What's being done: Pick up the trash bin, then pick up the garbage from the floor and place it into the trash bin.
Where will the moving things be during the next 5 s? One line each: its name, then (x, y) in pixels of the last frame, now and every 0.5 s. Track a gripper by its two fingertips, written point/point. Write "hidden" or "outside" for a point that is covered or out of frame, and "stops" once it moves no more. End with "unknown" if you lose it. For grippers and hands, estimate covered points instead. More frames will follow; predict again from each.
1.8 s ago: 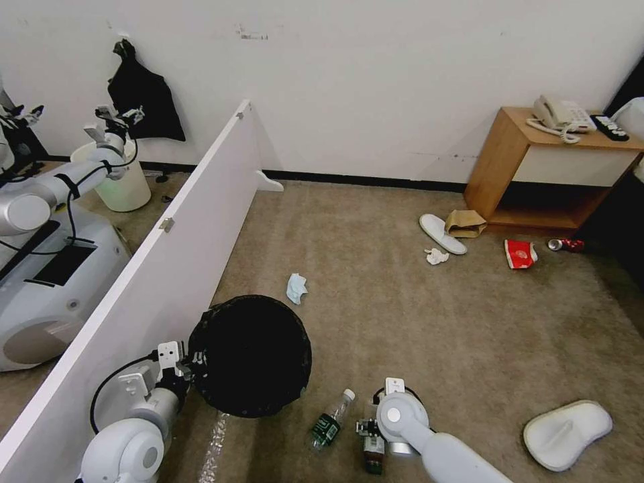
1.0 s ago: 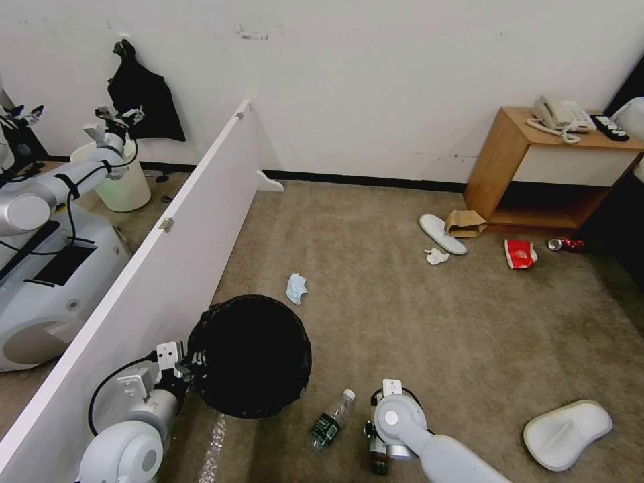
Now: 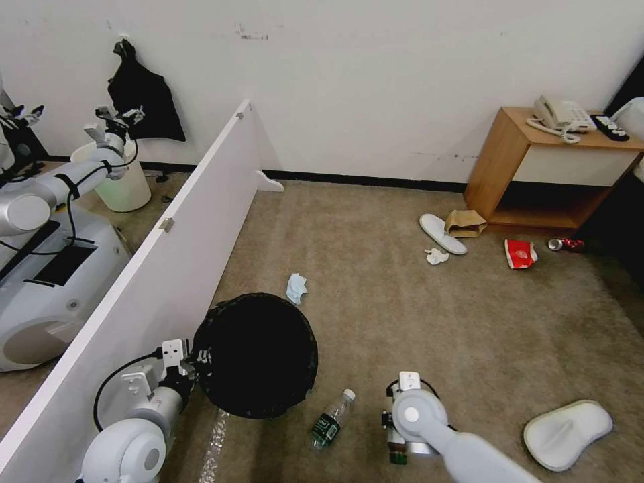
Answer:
trash bin with black liner: (256, 355) (270, 352) (284, 356) (298, 360) (314, 362) (357, 360) (408, 351) (425, 342) (423, 335) stops
clear tea bottle with green cap: (397, 430) (440, 397) (468, 327) (474, 256) (460, 213) (434, 212) (415, 229) (409, 254) (409, 281) (404, 305) (400, 329)
robot's left gripper: (211, 342)/(212, 342) (222, 335)/(223, 335) (238, 338)/(239, 337) (248, 342)/(249, 341) (267, 343)/(268, 342) (306, 341)/(307, 341) (358, 333)/(359, 333) (374, 326)/(375, 326) (367, 321)/(368, 321) stops
robot's right gripper: (401, 423)/(391, 421) (432, 395)/(421, 394) (469, 322)/(457, 322) (481, 242)/(468, 245) (460, 204)/(446, 210) (427, 202)/(414, 211) (415, 222)/(403, 232) (403, 255)/(392, 266) (408, 280)/(398, 290) (415, 298)/(402, 311) (425, 291)/(393, 325)

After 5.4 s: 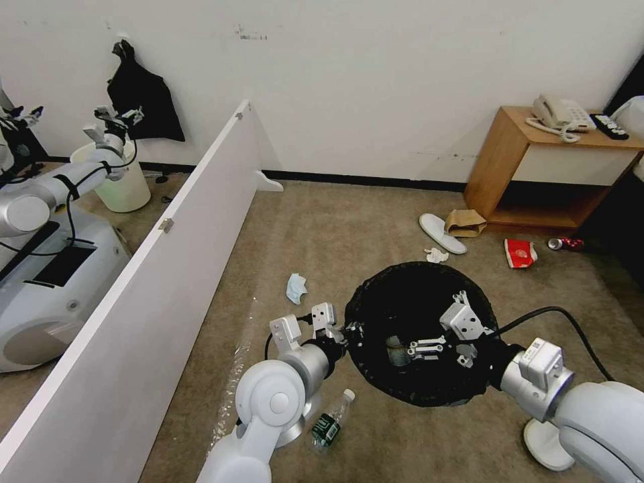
trash bin with black liner: (422, 334) (409, 335) (377, 333) (340, 331) (321, 329) (311, 331) (305, 335) (305, 342) (307, 350) stops
clear tea bottle with green cap: (396, 348) (386, 349) (358, 348) (327, 346) (311, 344) (299, 344) (292, 346) (291, 352) (293, 358) stops
robot's left gripper: (365, 322)/(366, 321) (356, 324)/(357, 324) (334, 328)/(335, 328) (300, 327)/(301, 326) (275, 325)/(276, 324) (264, 326)/(265, 326) (258, 327)/(259, 327) (261, 334)/(262, 333) (261, 339)/(262, 339) stops
robot's right gripper: (428, 288)/(392, 327) (422, 269)/(382, 311) (416, 231)/(373, 273) (437, 192)/(386, 231) (464, 191)/(412, 220) (481, 240)/(431, 260) (490, 274)/(443, 288) (511, 294)/(465, 309) (529, 315)/(484, 328) (554, 331)/(507, 345) (584, 352)/(532, 363)

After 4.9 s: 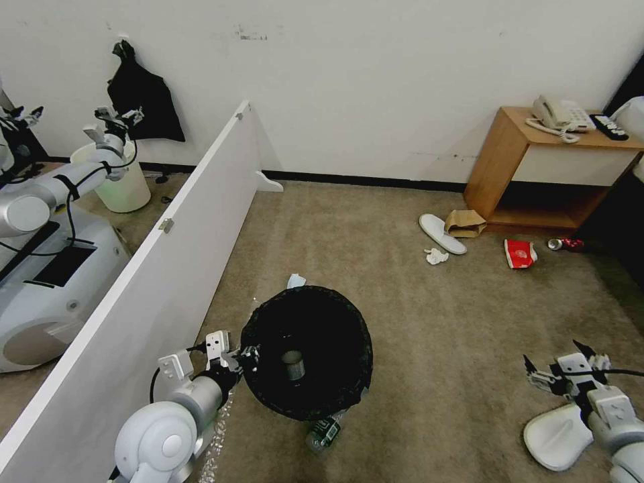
clear tea bottle with green cap: (293, 361) (293, 365) (292, 368) (289, 369) stops
water bottle with green label and white cap: (331, 422) (331, 422) (331, 422) (331, 422) (331, 422) (332, 422) (335, 425) (341, 429) stops
robot's right gripper: (577, 344)/(526, 357) (595, 376)/(539, 380) (589, 426)/(531, 408) (575, 438)/(525, 407) (563, 449)/(518, 413) (554, 449)/(513, 412) (556, 450)/(516, 413) (556, 446)/(518, 410) (551, 440)/(515, 405) (560, 441)/(523, 406) (563, 447)/(525, 411)

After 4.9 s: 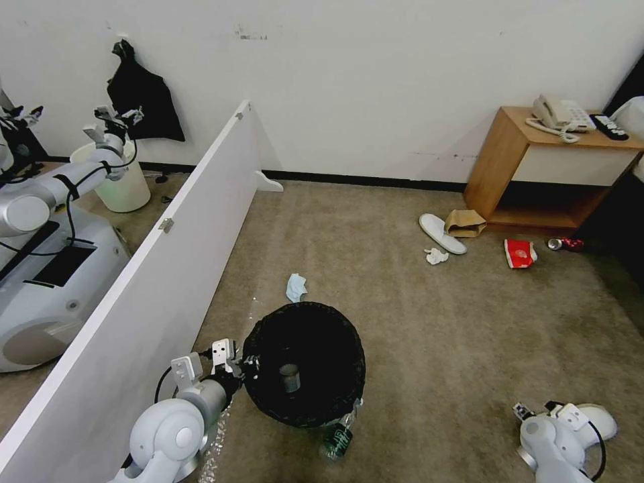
trash bin with black liner: (304, 364) (304, 364) (304, 363) (305, 362) (309, 360) (313, 357) (314, 350) (322, 337) (339, 328) (357, 320) (375, 308)
clear tea bottle with green cap: (290, 374) (290, 374) (290, 373) (291, 373) (294, 370) (298, 365) (299, 357) (307, 345) (323, 337) (340, 329) (356, 318)
white slipper: (571, 435) (573, 434) (575, 433) (578, 433) (592, 415) (614, 384) (568, 349) (517, 319) (493, 298) (472, 297) (453, 306)
robot's left gripper: (261, 354)/(262, 354) (261, 353)/(262, 353) (261, 353)/(262, 352) (263, 352)/(263, 352) (263, 352)/(264, 352) (269, 345)/(270, 345) (268, 337)/(269, 337) (278, 320)/(279, 320) (298, 315)/(299, 315) (314, 306)/(315, 306) (339, 281)/(340, 281)
robot's right gripper: (563, 446)/(525, 411) (555, 442)/(529, 419) (542, 430)/(538, 427) (543, 430)/(542, 430) (559, 428)/(559, 428) (581, 389)/(581, 388) (541, 358)/(540, 358) (500, 333)/(500, 333) (488, 316)/(487, 316) (468, 305)/(467, 305) (442, 315)/(442, 315)

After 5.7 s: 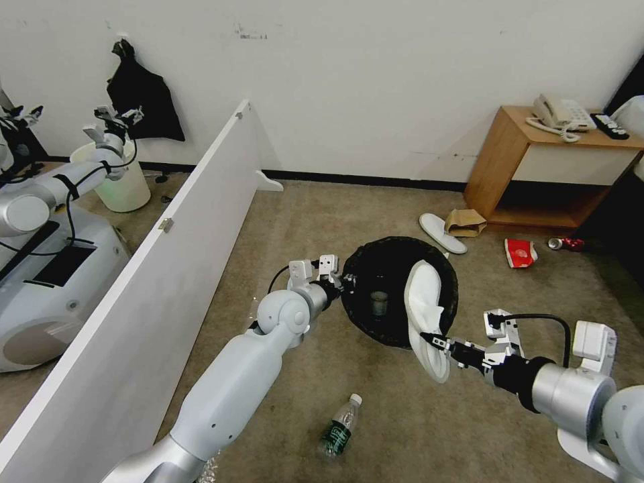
trash bin with black liner: (399, 293) (406, 296) (412, 302) (413, 306) (413, 307) (415, 308) (417, 309) (415, 316) (410, 328) stops
clear tea bottle with green cap: (379, 302) (384, 305) (390, 308) (392, 310) hidden hidden hidden hidden (389, 327) (391, 329) hidden
white slipper: (426, 319) (421, 324) (417, 326) (415, 328) (412, 332) (407, 334) (402, 337) (407, 336) (418, 332) (416, 332) (402, 341)
robot's left gripper: (357, 275)/(358, 275) (364, 281)/(365, 281) (370, 282)/(371, 282) (369, 283)/(370, 283) (368, 286)/(369, 286) (371, 290)/(372, 290) (376, 285)/(377, 285) (372, 287)/(373, 287) (367, 298)/(368, 299) (370, 304)/(371, 304) (370, 303)/(371, 303)
robot's right gripper: (428, 334)/(428, 334) (423, 340)/(423, 340) (418, 341)/(418, 341) (416, 340)/(416, 340) (417, 332)/(417, 331) (408, 322)/(408, 321) (402, 339)/(402, 338) (408, 344)/(408, 344) (422, 332)/(422, 332) (426, 328)/(418, 322) (432, 336)/(409, 318)

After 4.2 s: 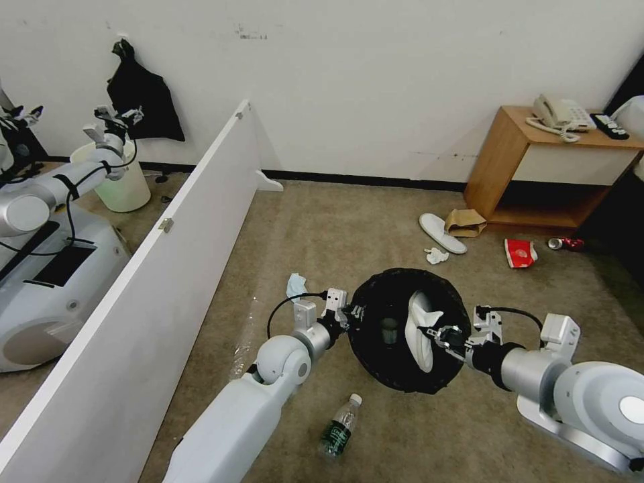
trash bin with black liner: (410, 330) (412, 332) (413, 330) (401, 330) (379, 336) (355, 342) (325, 341) (301, 335) (292, 335) (282, 335) (267, 331)
white slipper: (421, 331) (413, 332) (395, 346) (386, 347) (366, 353) (343, 361) (315, 362) (293, 358) (284, 358) (274, 358) (260, 355)
robot's left gripper: (368, 302)/(369, 302) (370, 303)/(371, 304) (370, 302)/(371, 302) (365, 300)/(366, 300) (325, 318)/(326, 318) (308, 325)/(309, 324) (281, 327)/(282, 327) (251, 322)/(252, 322) (249, 324)/(250, 324) (237, 325)/(238, 325) (221, 323)/(222, 323)
robot's right gripper: (423, 329)/(423, 329) (427, 332)/(413, 320) (439, 339)/(409, 315) (443, 335)/(412, 310) (438, 317)/(409, 294) (459, 310)/(432, 283) (470, 333)/(443, 305) (456, 357)/(423, 334) (453, 365)/(417, 344) (428, 375)/(391, 358) (384, 386)/(349, 369)

